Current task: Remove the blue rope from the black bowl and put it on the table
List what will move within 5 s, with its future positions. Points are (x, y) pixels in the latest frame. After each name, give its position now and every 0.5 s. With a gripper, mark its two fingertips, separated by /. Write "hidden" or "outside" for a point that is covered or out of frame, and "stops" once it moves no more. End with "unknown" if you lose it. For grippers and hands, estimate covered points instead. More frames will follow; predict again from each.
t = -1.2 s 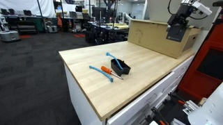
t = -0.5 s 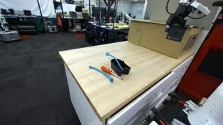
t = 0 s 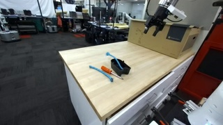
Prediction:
black robot gripper: (145, 33)/(154, 36) (132, 41)/(141, 42) (124, 48)/(132, 48) (117, 54)/(126, 54) (114, 58)/(122, 58) (114, 59)/(119, 60) (114, 60)/(118, 61) (115, 59)/(119, 60) (115, 59)/(119, 60) (115, 58)/(118, 59) (115, 58)/(117, 59)

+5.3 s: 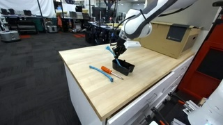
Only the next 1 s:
blue rope: (115, 56) (127, 48) (138, 41)
black robot gripper: (115, 58)/(117, 58) (127, 49)/(128, 49) (137, 41)/(138, 42)

